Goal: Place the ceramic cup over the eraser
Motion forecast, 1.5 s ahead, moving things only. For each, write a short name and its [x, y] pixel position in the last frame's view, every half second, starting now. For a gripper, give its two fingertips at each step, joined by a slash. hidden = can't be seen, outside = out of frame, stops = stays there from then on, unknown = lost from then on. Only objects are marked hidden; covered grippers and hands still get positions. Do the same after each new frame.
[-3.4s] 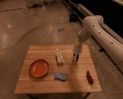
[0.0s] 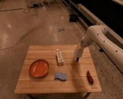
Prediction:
white ceramic cup: [78, 53] [77, 54] [77, 54] [75, 56]
robot's right gripper: [80, 50]/[76, 51] [79, 50]/[75, 51] [78, 50]/[75, 51] [79, 51]/[71, 54]

